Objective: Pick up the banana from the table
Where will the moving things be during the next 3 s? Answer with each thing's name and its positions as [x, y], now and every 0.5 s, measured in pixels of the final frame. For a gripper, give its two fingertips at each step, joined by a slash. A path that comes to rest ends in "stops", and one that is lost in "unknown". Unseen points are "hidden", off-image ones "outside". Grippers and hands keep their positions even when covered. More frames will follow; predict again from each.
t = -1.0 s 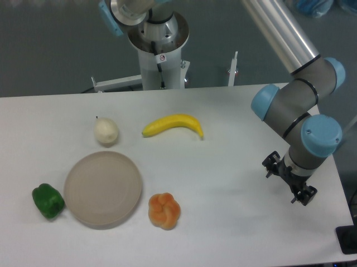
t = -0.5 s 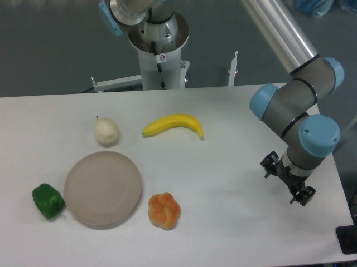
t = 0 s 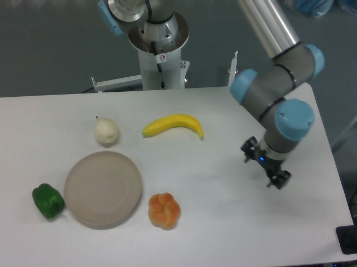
yellow banana: [173, 123] [173, 123] [173, 123] [176, 125] [181, 127] [199, 137] [224, 150]
gripper: [271, 184]/[250, 162] [214, 151]/[199, 128] [191, 132]/[179, 109] [183, 130]/[172, 109] [178, 123]/[176, 121] [189, 131]/[189, 131] [236, 157]/[236, 157]

